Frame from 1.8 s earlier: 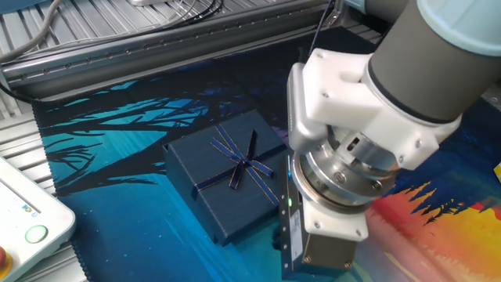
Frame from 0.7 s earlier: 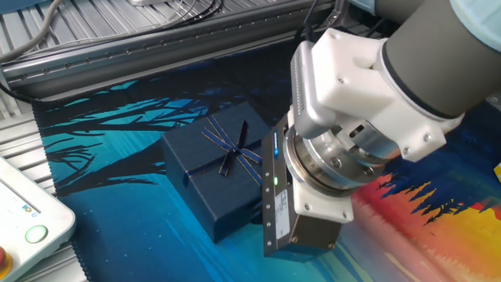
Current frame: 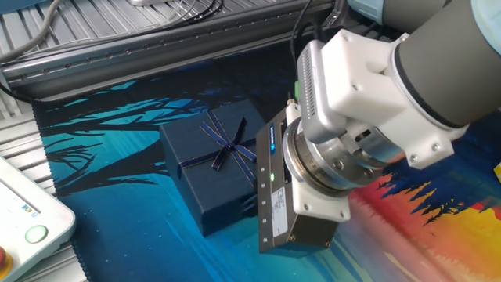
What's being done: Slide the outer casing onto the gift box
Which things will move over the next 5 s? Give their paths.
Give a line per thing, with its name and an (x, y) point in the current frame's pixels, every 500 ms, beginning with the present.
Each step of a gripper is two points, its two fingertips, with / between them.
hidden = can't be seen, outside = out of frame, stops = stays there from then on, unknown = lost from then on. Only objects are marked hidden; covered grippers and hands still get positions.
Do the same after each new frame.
robot gripper: (243, 213)/(243, 205) (247, 210)/(245, 202) (250, 204)/(249, 196) (244, 181)/(243, 173) (226, 155)/(224, 147) (210, 138)/(208, 130) (213, 135)/(210, 128) (228, 138)/(226, 131) (235, 140)/(232, 132) (243, 150)/(241, 143) (250, 156)/(247, 149)

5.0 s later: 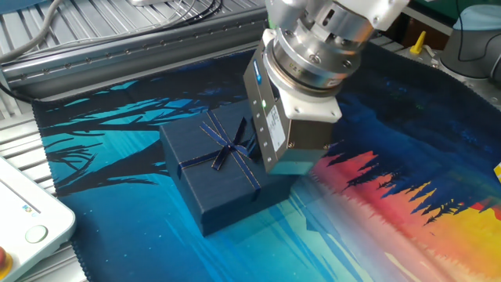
robot gripper: (250, 156)/(247, 149) (249, 162)/(246, 155) (259, 148)/(256, 141) (275, 121)/(272, 114) (263, 114)/(260, 107) (238, 110)/(234, 103) (235, 118)/(231, 112) (239, 131)/(236, 124) (243, 130)/(242, 123) (241, 121)/(239, 114) (234, 118)/(232, 111)

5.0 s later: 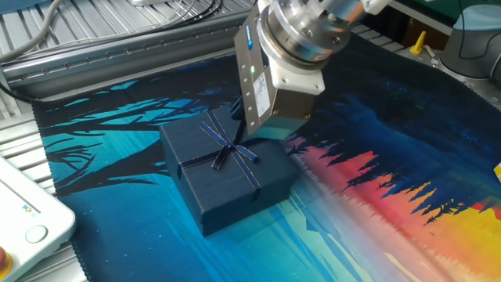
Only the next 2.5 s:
robot gripper: (234, 118)/(232, 111) (229, 120)/(227, 113) (225, 123)/(223, 116) (232, 129)/(230, 122) (256, 139)/(254, 132) (281, 149)/(278, 142)

